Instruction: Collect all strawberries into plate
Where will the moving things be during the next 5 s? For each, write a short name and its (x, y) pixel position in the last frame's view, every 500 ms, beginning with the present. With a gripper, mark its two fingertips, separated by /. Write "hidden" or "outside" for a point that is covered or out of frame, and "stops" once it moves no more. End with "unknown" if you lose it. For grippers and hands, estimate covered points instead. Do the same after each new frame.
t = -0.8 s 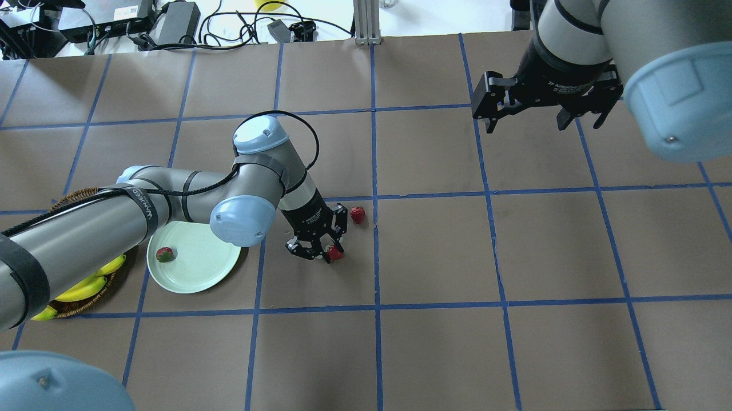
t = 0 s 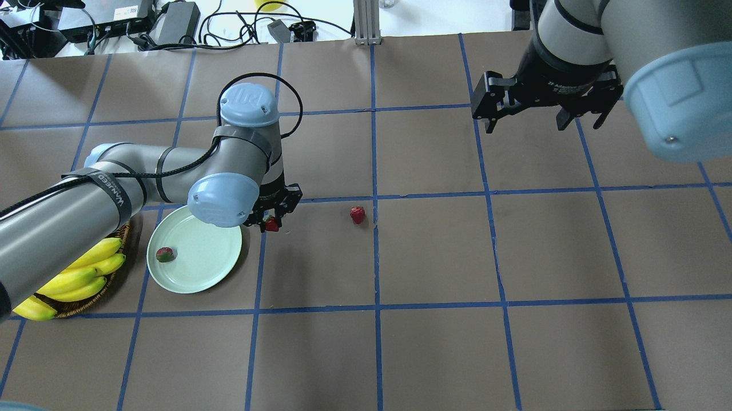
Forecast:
red strawberry: (271, 224) (237, 226) (203, 228) (189, 238) (181, 249) stops
robot's left gripper: (258, 228)/(272, 224) (213, 223)/(228, 220) (187, 230)/(202, 230) (183, 232)/(214, 232) (248, 216)/(289, 201) (305, 215)/(338, 187) (323, 205)/(359, 186) (342, 219)/(377, 206) (352, 224)/(376, 216) (352, 218)/(354, 217) (331, 208)/(332, 208)

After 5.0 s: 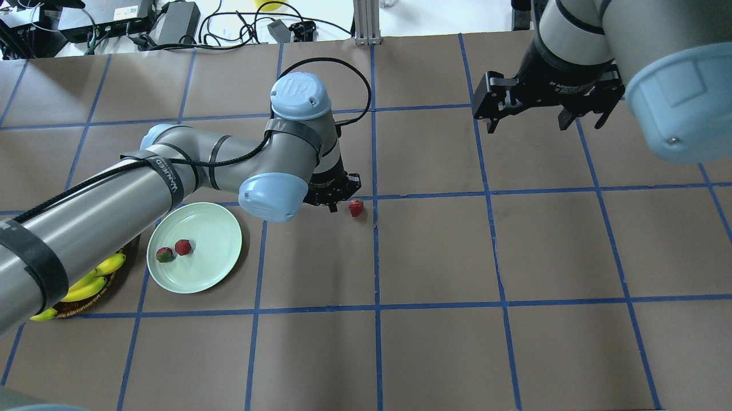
red strawberry: (356, 208) (356, 208) (355, 208) (353, 208) (347, 204) (322, 205) (258, 213) (242, 224) (231, 236) (220, 247) (225, 257)
robot's left gripper: (332, 208)/(332, 208) (324, 206)/(334, 205) (324, 196)/(362, 193) (331, 207)/(365, 205) (341, 203)/(355, 203) (317, 203)/(332, 205) (254, 213)/(269, 215) (184, 215)/(200, 217) (186, 216)/(214, 219) (173, 187)/(220, 188) (174, 141)/(224, 132)

